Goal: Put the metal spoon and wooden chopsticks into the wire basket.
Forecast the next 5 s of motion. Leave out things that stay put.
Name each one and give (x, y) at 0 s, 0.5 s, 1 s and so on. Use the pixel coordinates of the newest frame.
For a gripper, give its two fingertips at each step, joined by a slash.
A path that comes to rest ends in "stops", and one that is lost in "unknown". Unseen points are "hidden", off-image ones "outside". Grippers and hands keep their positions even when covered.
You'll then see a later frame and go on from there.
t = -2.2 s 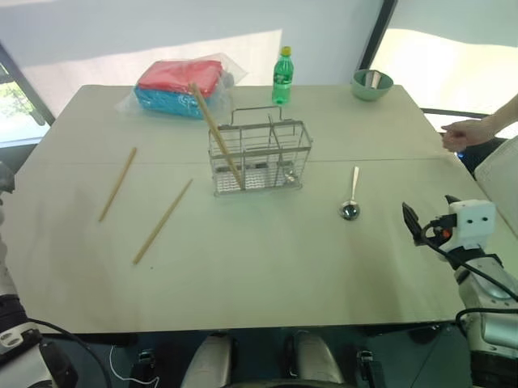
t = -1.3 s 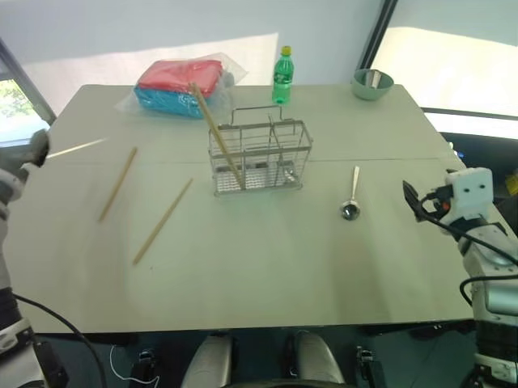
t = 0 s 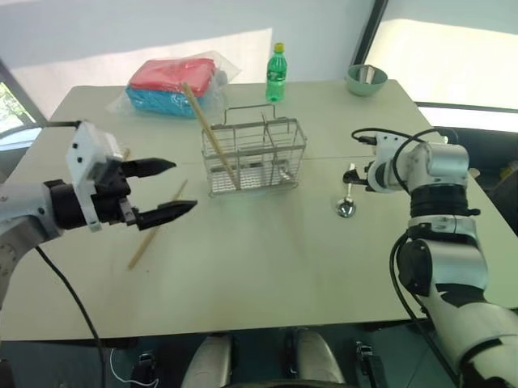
metal spoon: (350, 196) (353, 193) (357, 191) (329, 126) (292, 110) (279, 145) (286, 146) (293, 146) stops
wooden chopstick: (162, 222) (162, 222) (162, 222) (162, 222) (162, 222) (162, 222) (162, 222) (162, 222) (162, 222) (159, 218) (159, 204)
left gripper: (198, 202)/(177, 165) (207, 214)/(192, 173) (214, 216)/(201, 173) (215, 188)/(197, 149) (213, 173)/(193, 135) (203, 161)/(179, 125) (186, 149)/(158, 123) (184, 163)/(160, 149) (201, 186)/(181, 179) (192, 187)/(181, 183) (185, 168)/(181, 167)
right gripper: (343, 178)/(371, 172) (344, 183)/(363, 179) (351, 186)/(359, 184) (326, 114)/(332, 113) (286, 86)/(301, 82) (281, 80)/(315, 73) (313, 90)/(343, 69) (322, 176)/(337, 137) (321, 201)/(341, 165) (321, 206)/(341, 171) (319, 205)/(338, 170)

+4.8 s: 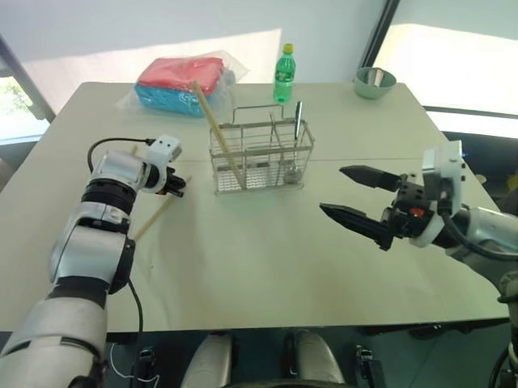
wooden chopstick: (157, 215) (175, 177) (203, 133) (233, 129) stops
wooden chopstick: (117, 184) (117, 184) (117, 184) (117, 184) (117, 184) (117, 184) (118, 184) (123, 183) (126, 174) (166, 137) (205, 99)
left gripper: (185, 185)/(181, 183) (196, 138)/(192, 137) (214, 87)/(208, 86) (237, 55)/(219, 55) (197, 100)/(178, 99) (157, 146)/(138, 144) (138, 180)/(117, 178) (133, 182)/(121, 180) (129, 175)/(125, 174) (169, 140)/(164, 139) (209, 106)/(203, 105)
right gripper: (319, 205)/(339, 169) (320, 203)/(341, 169) (323, 200)/(344, 169) (326, 196)/(348, 167) (326, 196)/(346, 168) (326, 197)/(345, 169) (325, 198)/(344, 171) (329, 197)/(349, 171) (332, 196)/(353, 170) (333, 196)/(356, 171) (335, 196)/(359, 172)

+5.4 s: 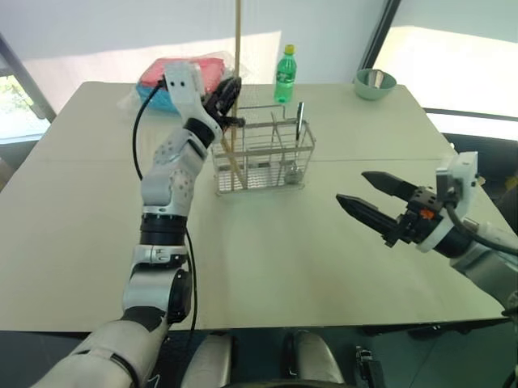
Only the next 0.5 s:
wooden chopstick: (236, 70) (249, 119)
left gripper: (240, 78)/(234, 78) (239, 71)/(207, 71)

